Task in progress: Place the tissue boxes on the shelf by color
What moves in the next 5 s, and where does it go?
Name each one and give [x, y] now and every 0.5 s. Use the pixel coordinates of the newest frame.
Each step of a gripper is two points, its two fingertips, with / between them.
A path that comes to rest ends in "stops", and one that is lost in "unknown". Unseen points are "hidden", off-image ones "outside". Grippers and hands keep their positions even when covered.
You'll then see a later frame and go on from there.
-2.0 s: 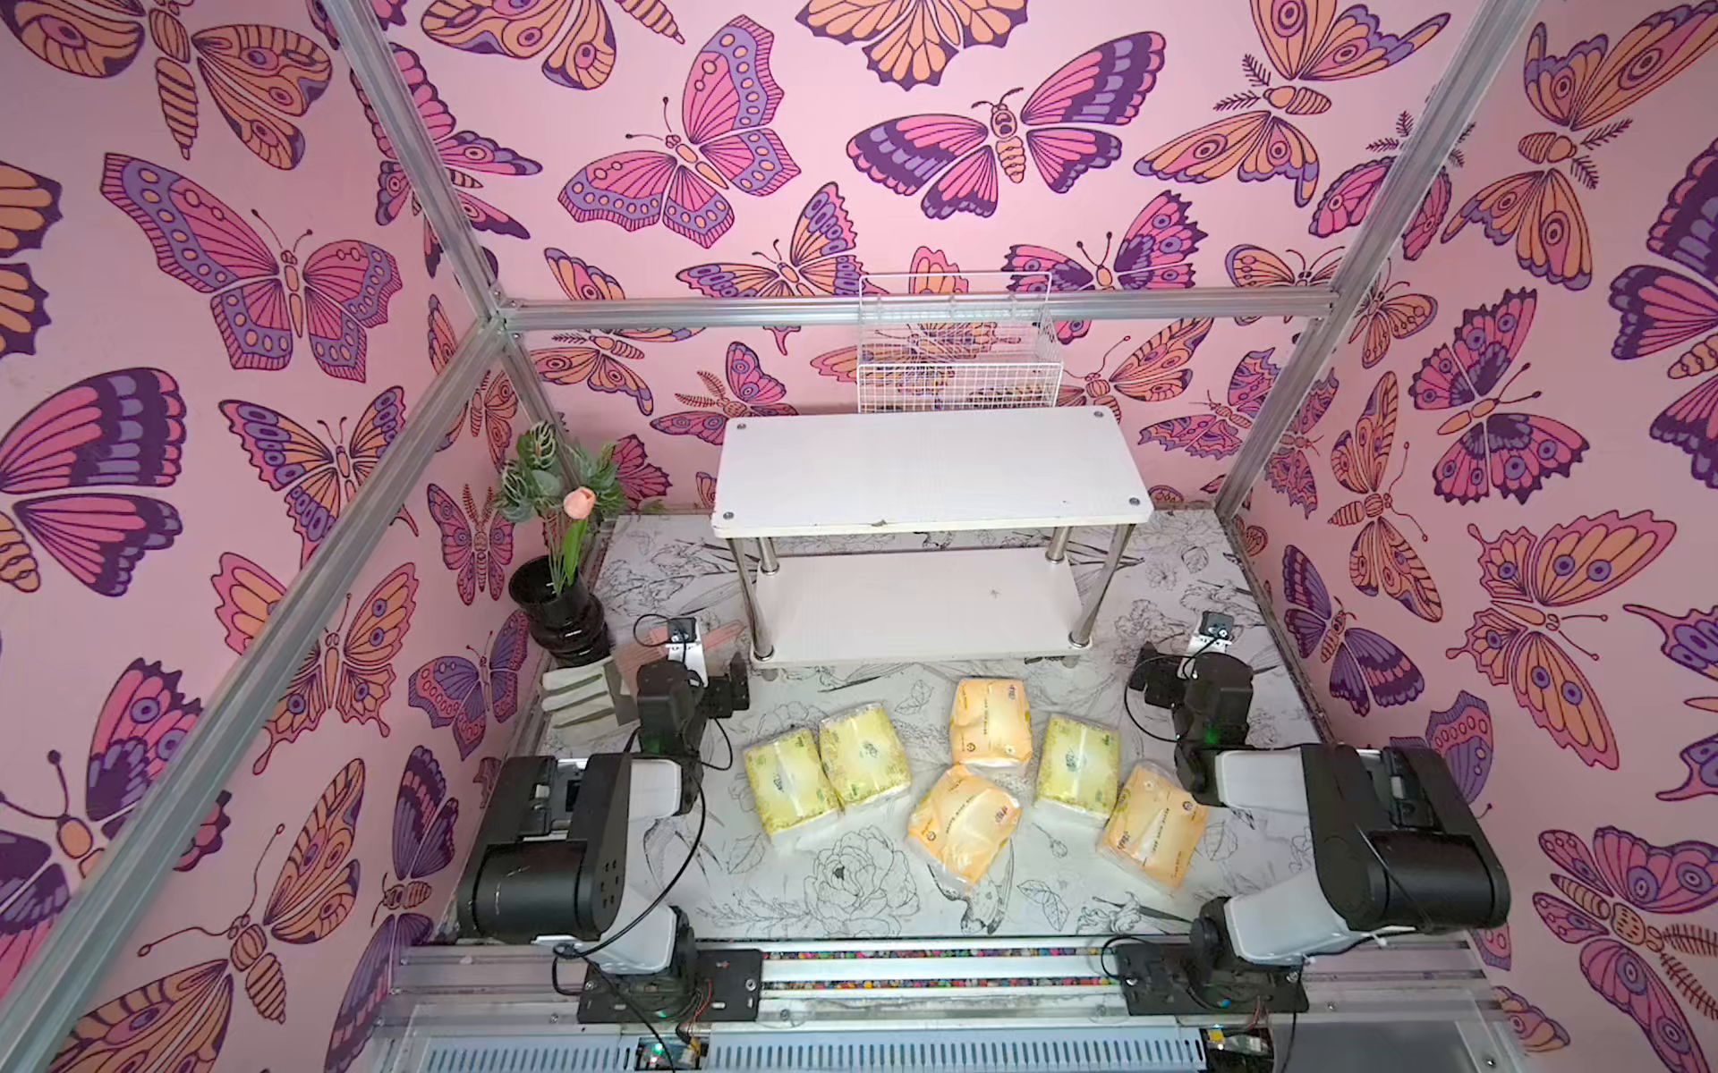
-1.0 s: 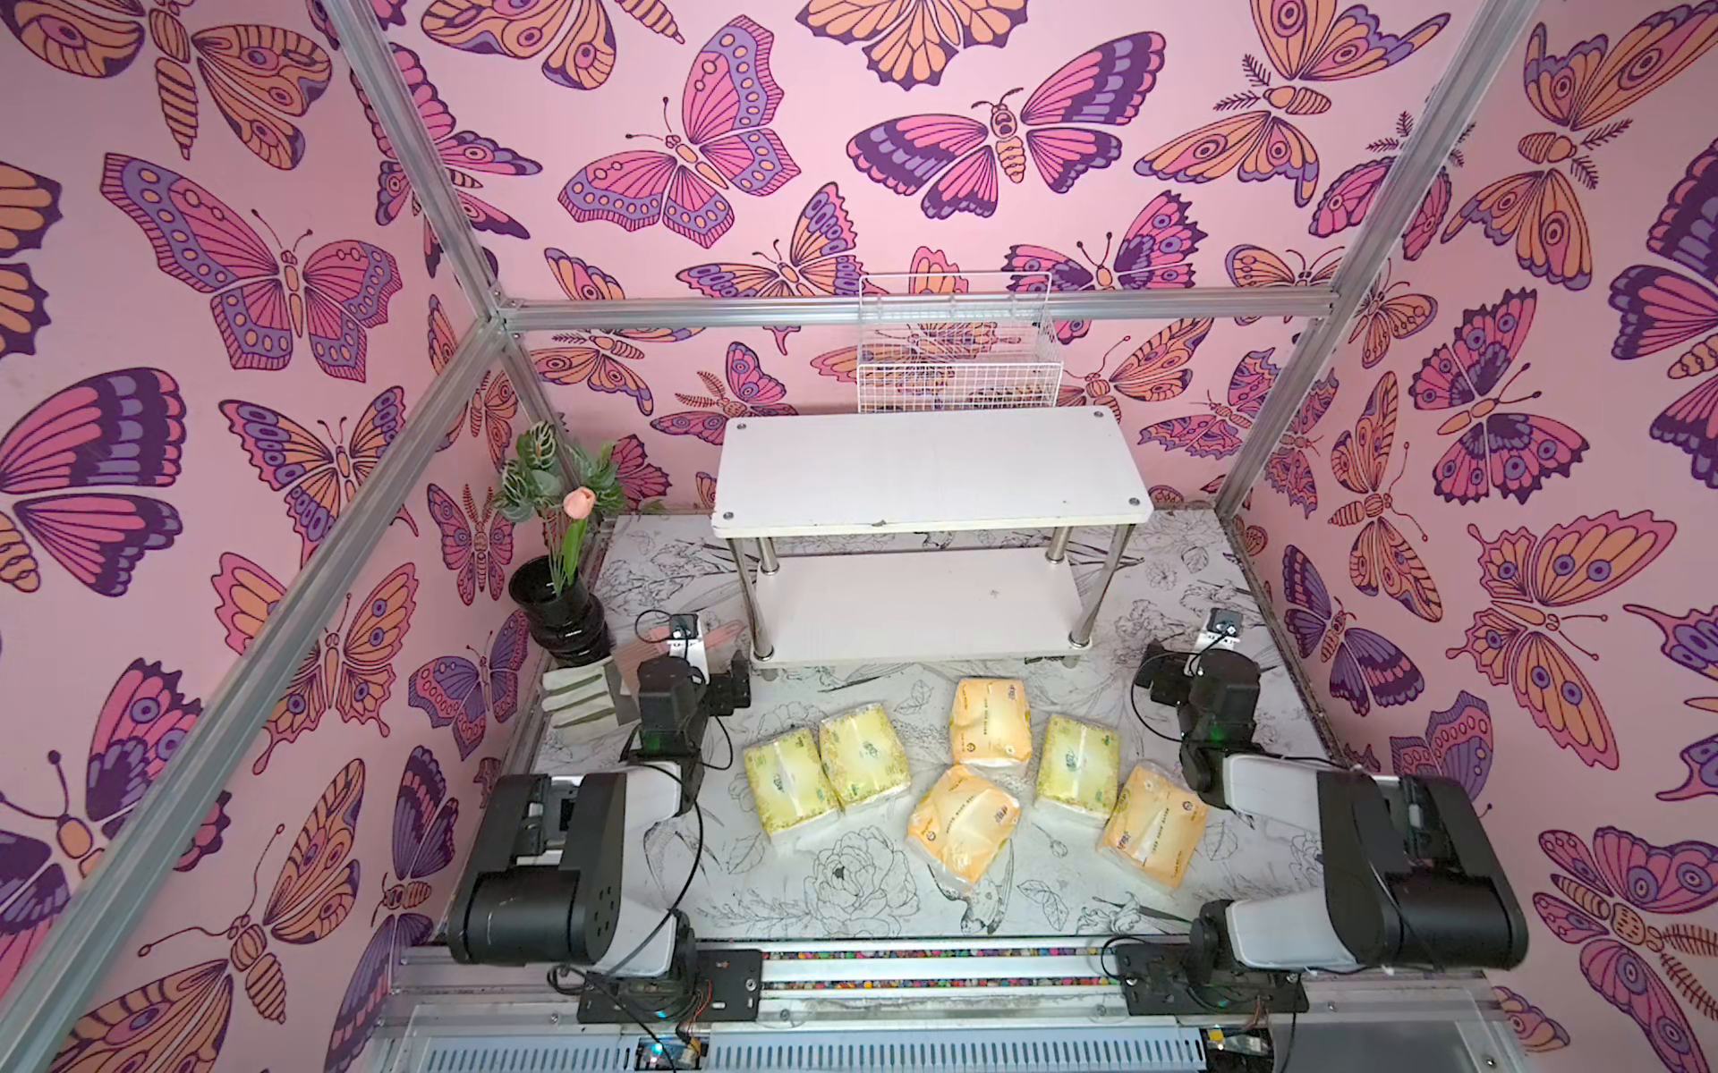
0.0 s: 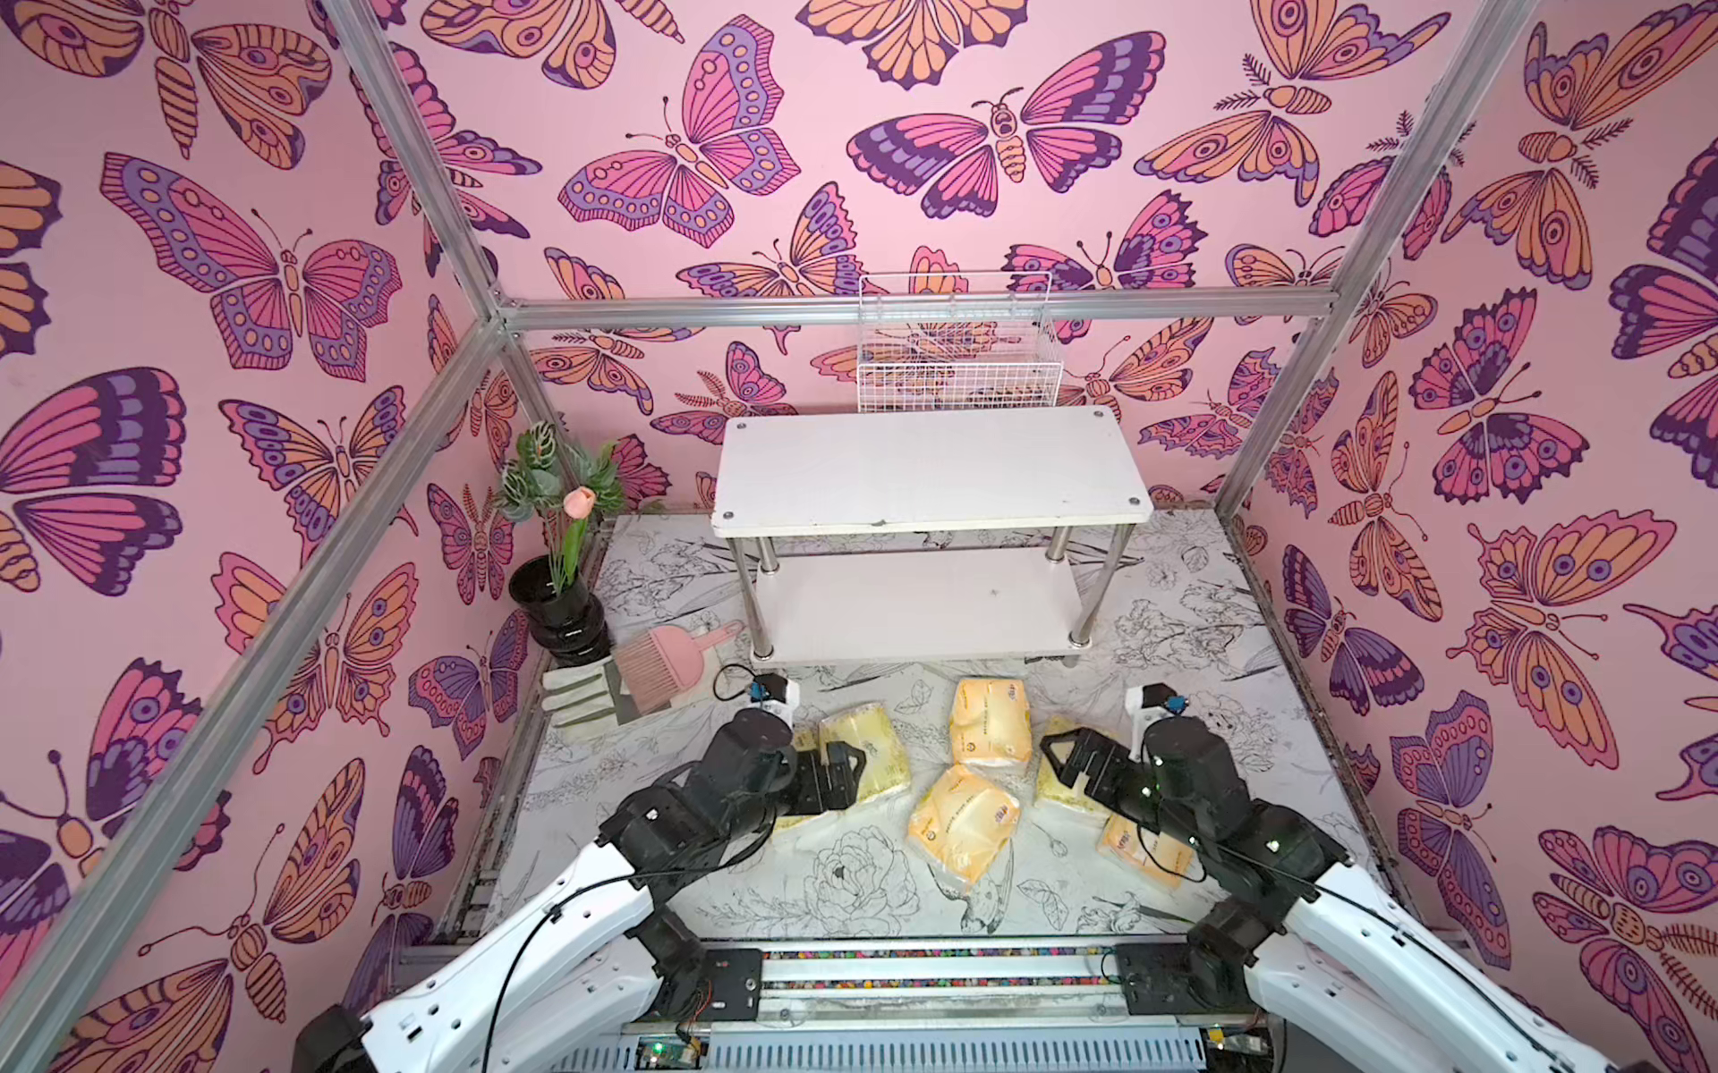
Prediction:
robot's left gripper: [798, 762]/[862, 757] [860, 822]/[923, 832] [896, 820]/[956, 825] [911, 820]/[967, 818] [922, 822]/[965, 811] stops
robot's right gripper: [1043, 742]/[1093, 771] [995, 802]/[1050, 827] [982, 810]/[1033, 836] [981, 819]/[1023, 850] [991, 805]/[1020, 845] [976, 792]/[1004, 830] [992, 796]/[1011, 825] [989, 809]/[1018, 847] [974, 818]/[991, 841] [1008, 822]/[1009, 823] [994, 818]/[1019, 850]

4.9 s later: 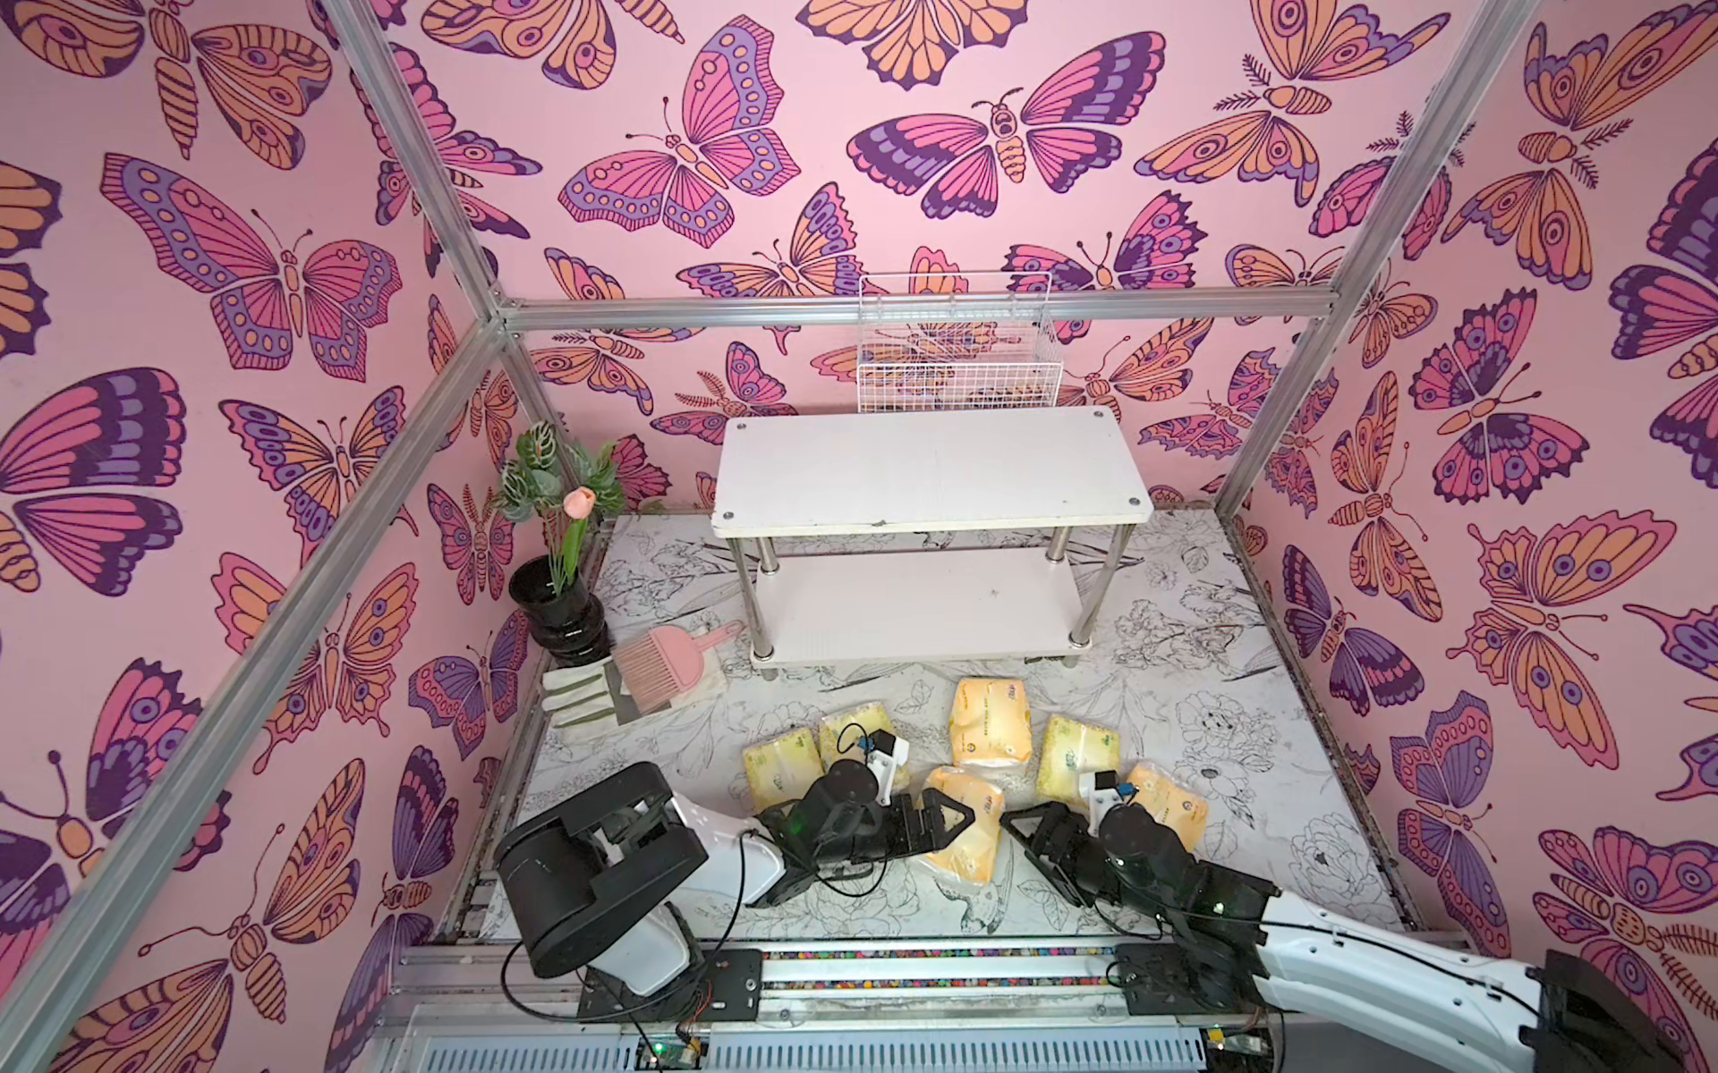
orange tissue pack: [958, 826] [964, 826] [964, 829] [906, 735] [877, 673] [869, 638] [872, 611] stops
robot's left gripper: [928, 829]/[972, 817] [935, 833]/[959, 827] [940, 837]/[946, 835] [902, 747]/[908, 745] [852, 677]/[858, 673] [852, 654]/[858, 650] [855, 626]/[863, 619] [838, 635]/[881, 603] [837, 670]/[887, 642] [794, 747]/[851, 722] [721, 812]/[784, 774]
robot's right gripper: [1002, 820]/[1027, 853] [981, 821]/[1002, 847] [992, 819]/[1014, 848] [1013, 797]/[1031, 828] [968, 780]/[997, 806] [951, 766]/[979, 789] [959, 772]/[987, 795] [965, 770]/[994, 793] [957, 702]/[987, 728] [890, 663]/[917, 686] [849, 634]/[874, 657]

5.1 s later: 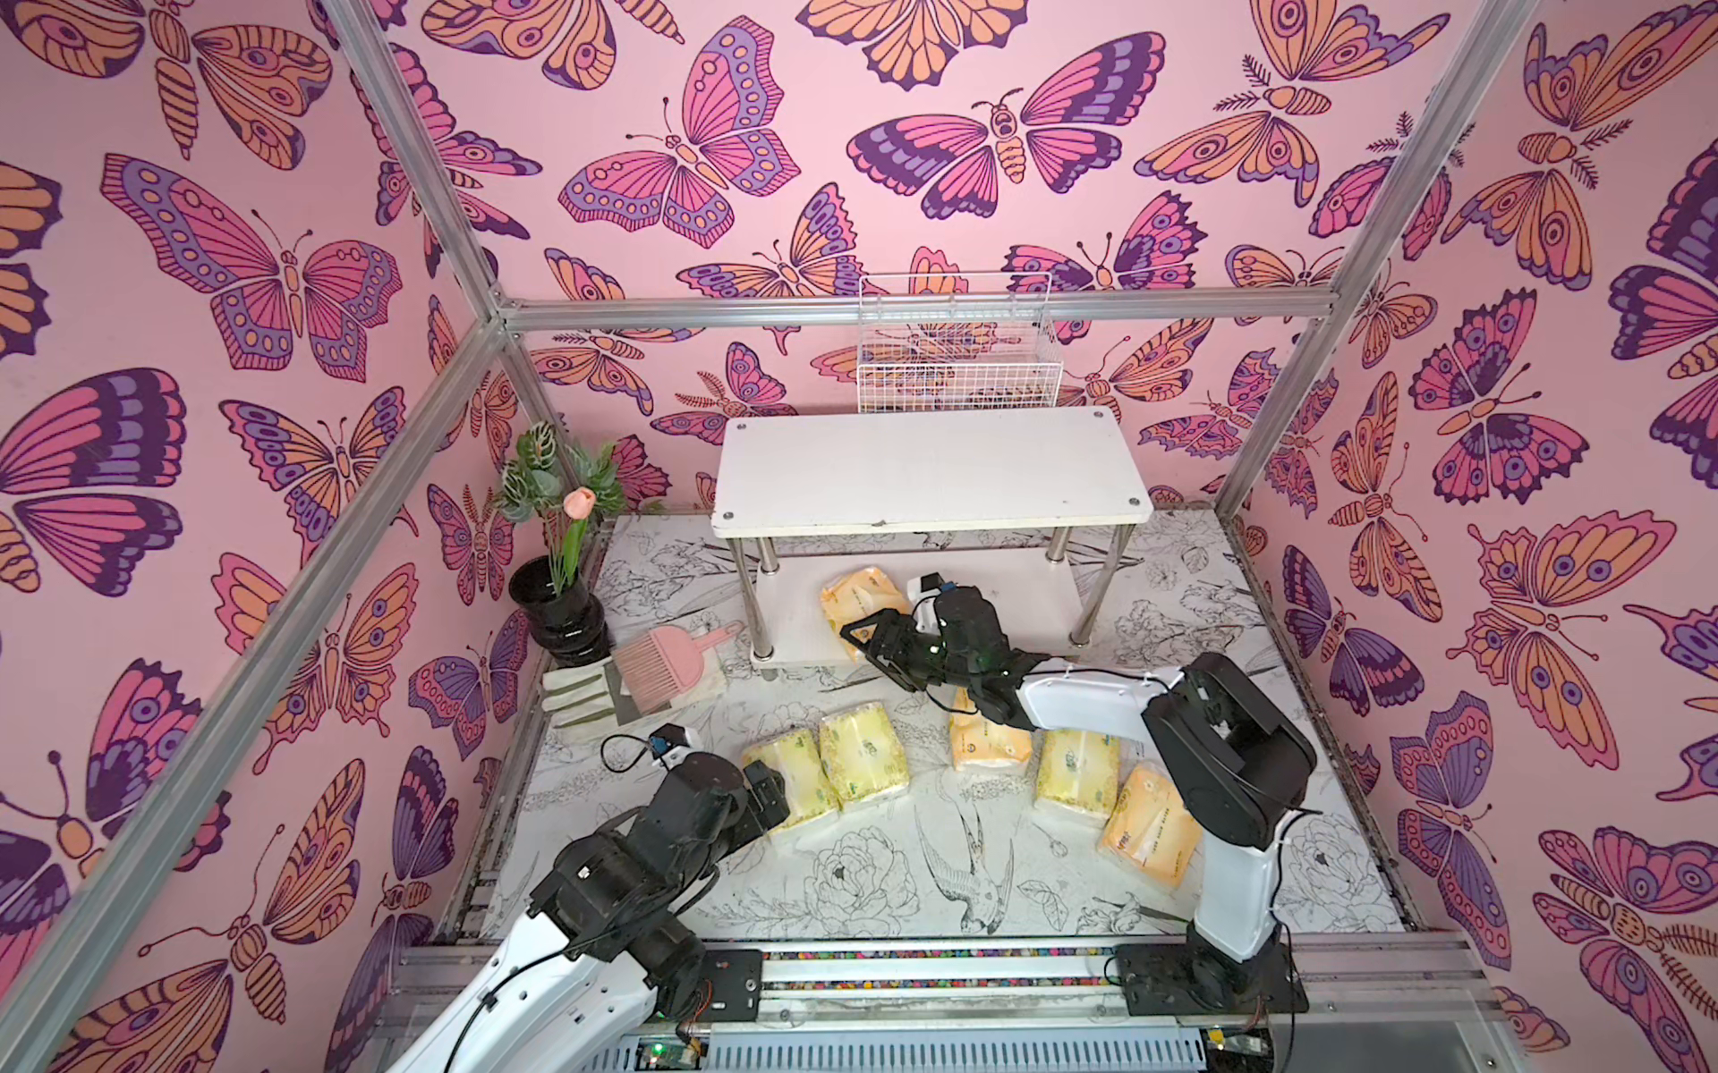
robot's left gripper: [716, 816]/[779, 777] [715, 817]/[777, 777] [704, 819]/[769, 781] [695, 825]/[761, 787] [695, 826]/[761, 787] [695, 826]/[760, 787] [695, 826]/[760, 787] [695, 824]/[761, 787] [723, 794]/[793, 773] [756, 790]/[823, 776] [768, 793]/[834, 780]
robot's right gripper: [842, 630]/[867, 654] [827, 616]/[850, 638] [908, 580]/[933, 605] [902, 575]/[928, 601] [878, 570]/[902, 596] [862, 576]/[886, 601] [850, 579]/[874, 604] [870, 592]/[896, 620] [953, 657]/[987, 685] [1019, 711]/[1070, 739] [1003, 684]/[1058, 700]

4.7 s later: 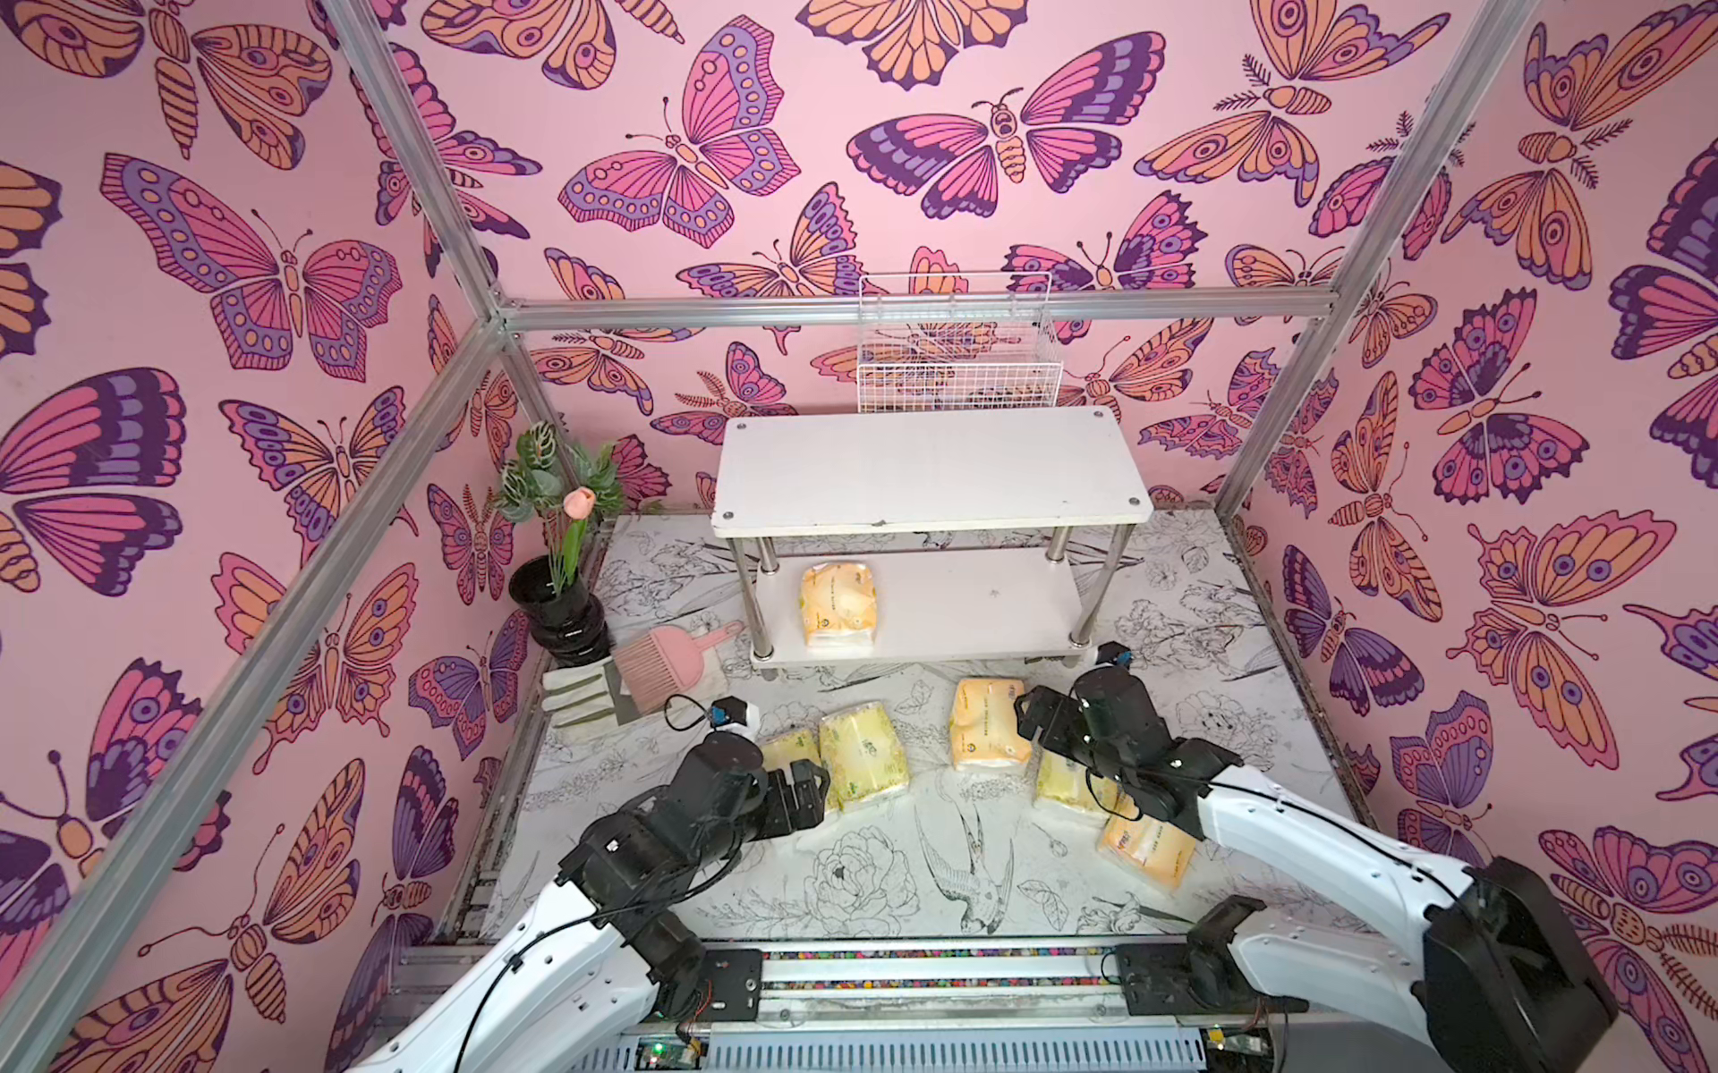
orange tissue pack: [991, 724] [982, 732] [973, 740] [965, 746] stops
robot's left gripper: [760, 789]/[826, 776] [769, 793]/[836, 780] [778, 792]/[844, 780] [786, 787]/[852, 777] [841, 744]/[905, 744] [886, 727]/[948, 732] [908, 729]/[967, 736] [920, 720]/[978, 727] [910, 705]/[969, 714] [918, 723]/[975, 727] [921, 729]/[976, 729]
robot's right gripper: [1017, 702]/[1072, 726] [989, 682]/[1044, 694] [961, 682]/[1009, 692] [916, 694]/[960, 700] [958, 733]/[1001, 753] [977, 753]/[1018, 782] [1019, 758]/[1060, 792] [1000, 765]/[1038, 797] [998, 761]/[1033, 797] [975, 756]/[1006, 790] [967, 748]/[991, 783]

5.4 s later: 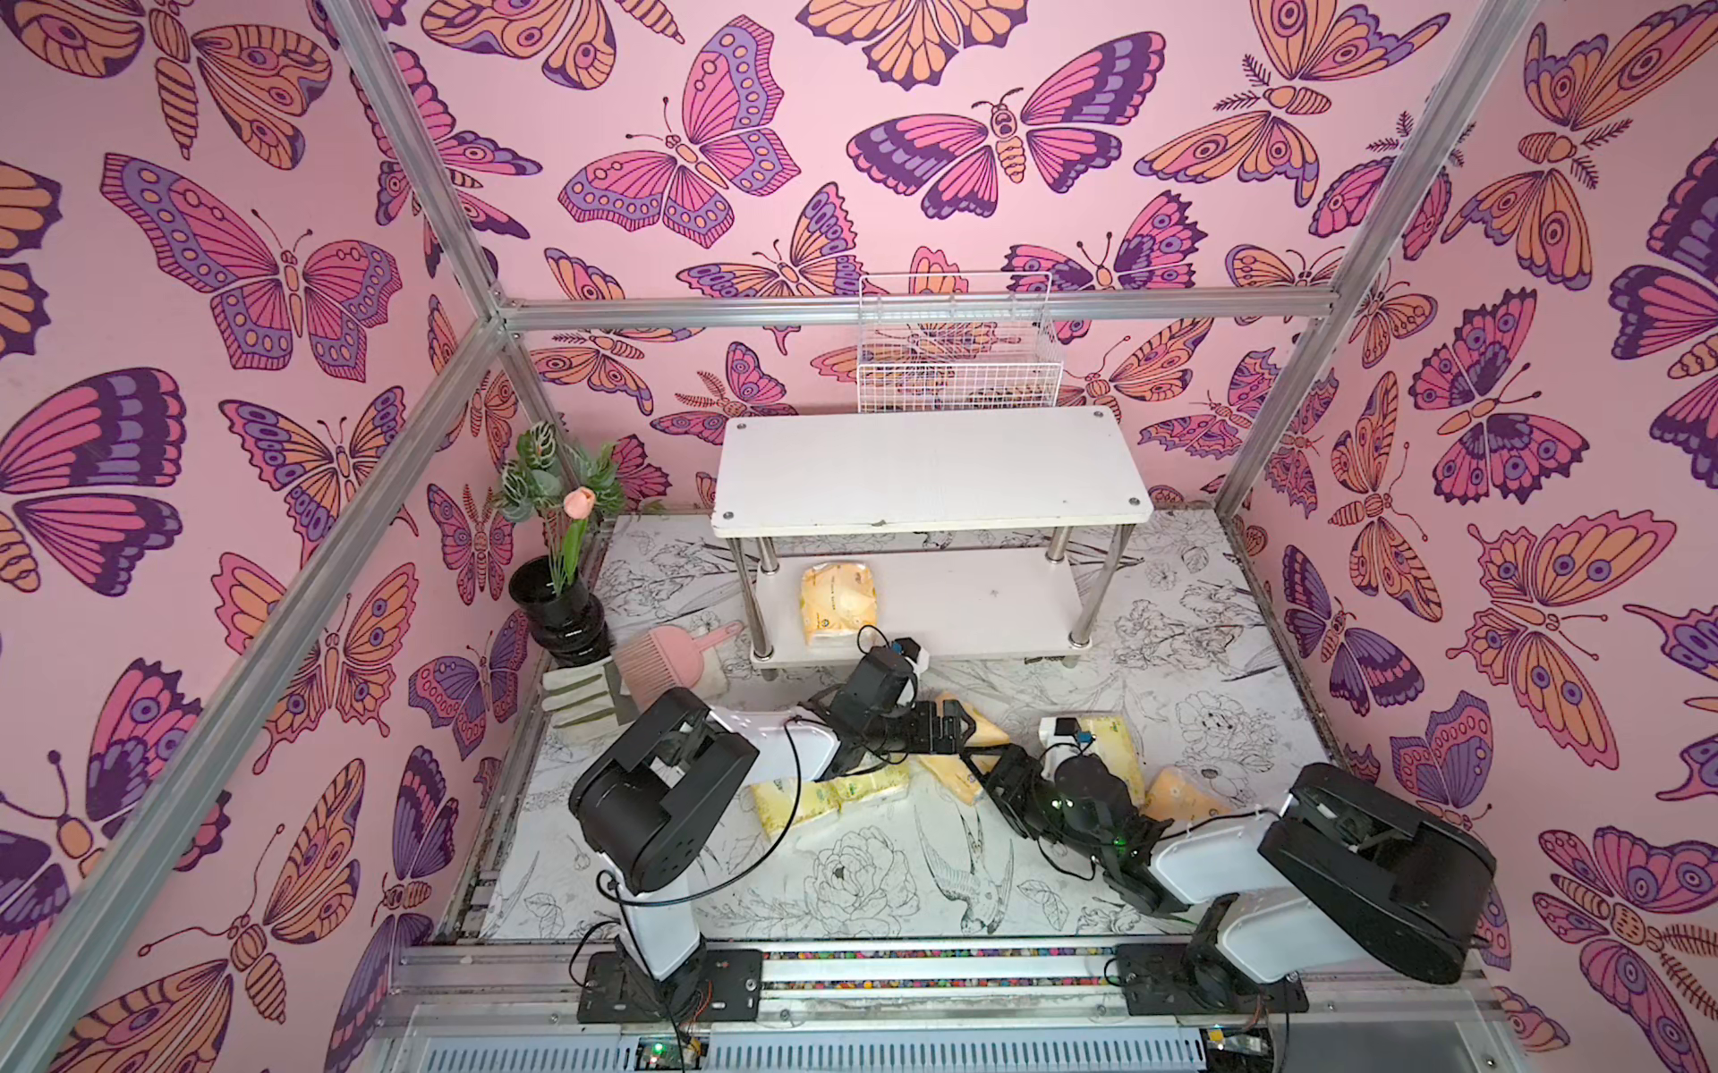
orange tissue pack: [956, 751] [958, 743] [956, 748] [971, 725] [970, 707] [965, 651] [953, 608] [925, 597] stops
robot's left gripper: [923, 730]/[977, 730] [923, 730]/[976, 729] [919, 736]/[974, 733] [926, 679]/[987, 680] [829, 668]/[900, 669] [766, 711]/[841, 707] [754, 724]/[829, 718] stops
robot's right gripper: [963, 754]/[984, 784] [969, 749]/[981, 768] [980, 768]/[981, 769] [1002, 755]/[1003, 756] [1004, 748]/[1005, 749] [981, 668]/[982, 669] [956, 616]/[956, 618] [929, 614]/[930, 616] [906, 617]/[915, 646] [972, 580]/[993, 611] [954, 594]/[980, 619]

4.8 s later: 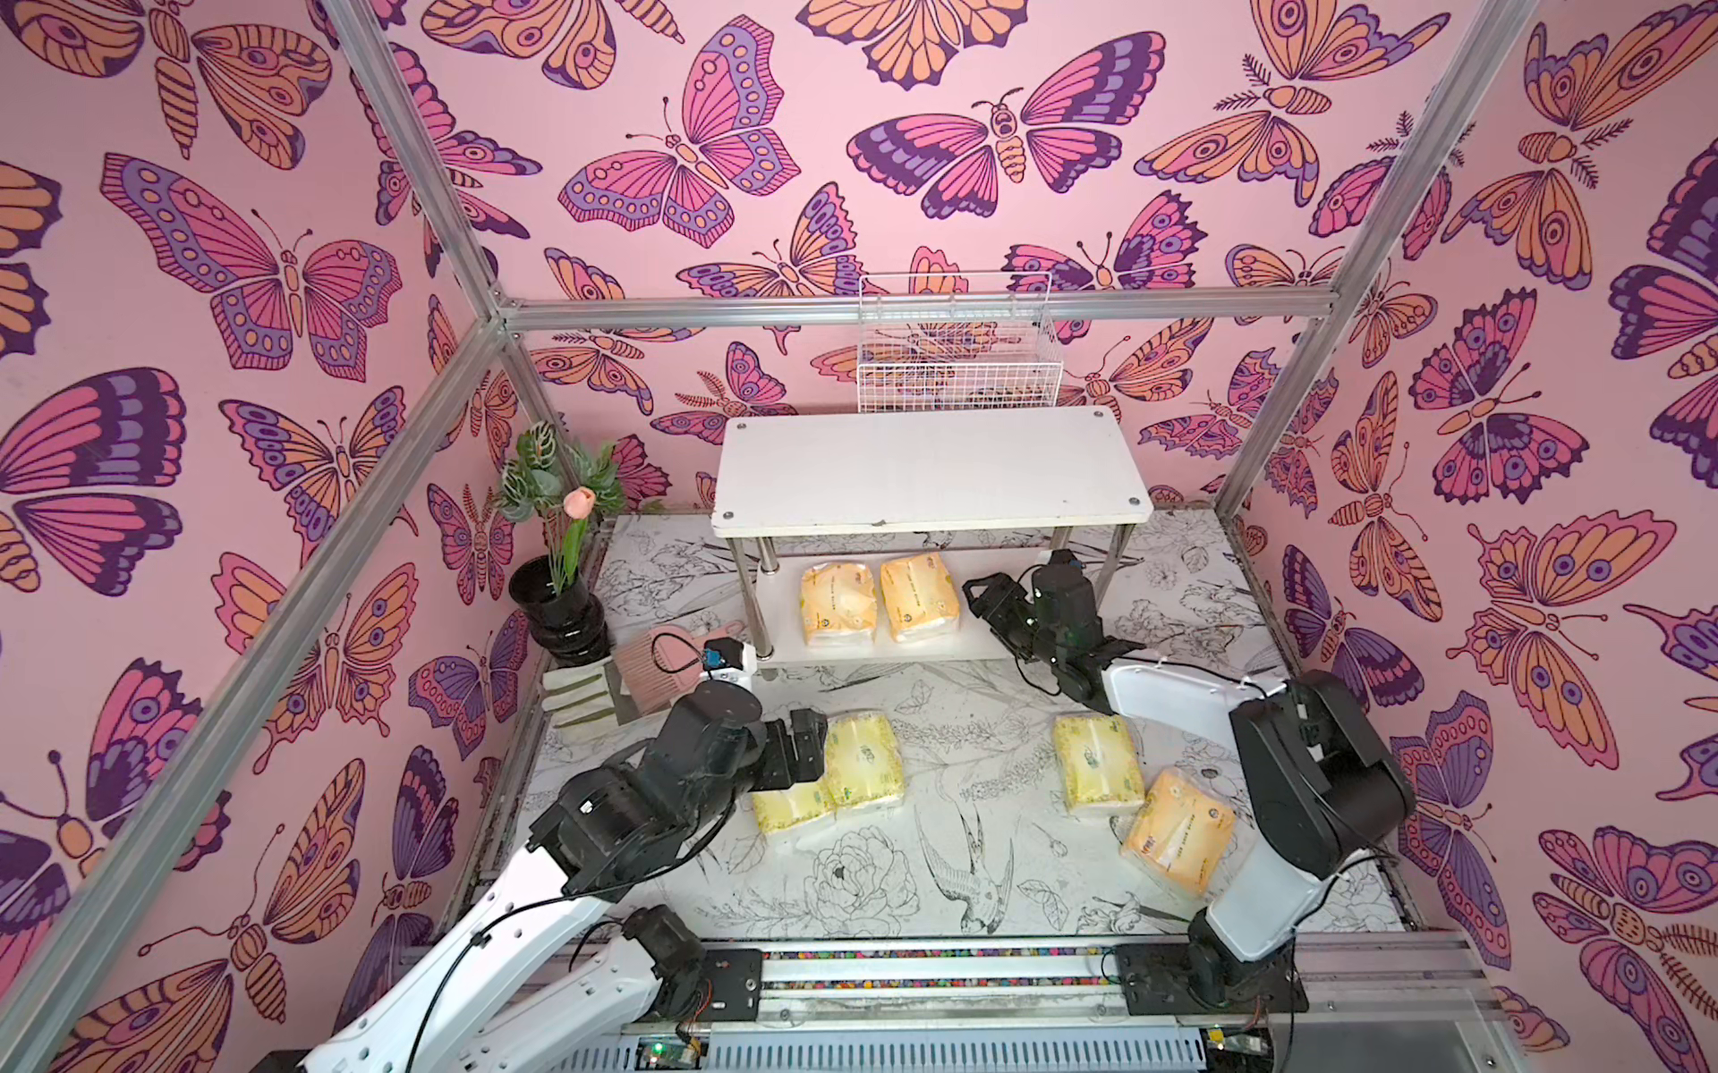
orange tissue pack: [1178, 832] [1178, 832] [1178, 832] [1178, 832] [1178, 832] [1178, 832] [1178, 832] [1173, 832] [1142, 800] [1101, 762] [1044, 738]
yellow tissue pack: [1098, 762] [1098, 762] [1098, 762] [1098, 762] [1098, 762] [1098, 762] [1098, 762] [1093, 757] [1067, 744] [1026, 728] [966, 718]
robot's left gripper: [749, 729]/[824, 721] [749, 729]/[824, 721] [749, 729]/[825, 721] [749, 730]/[824, 722] [757, 733]/[831, 727] [799, 761]/[867, 763] [834, 759]/[900, 764] [847, 757]/[914, 763] stops
robot's right gripper: [965, 585]/[991, 612] [944, 588]/[970, 612] [933, 590]/[958, 613] [926, 595]/[950, 618] [978, 598]/[1006, 623] [1130, 693]/[1177, 740] [1196, 795]/[1256, 864] [1161, 793]/[1211, 858] [1125, 765]/[1174, 818] [1092, 718]/[1139, 759] [1018, 711]/[1071, 729]

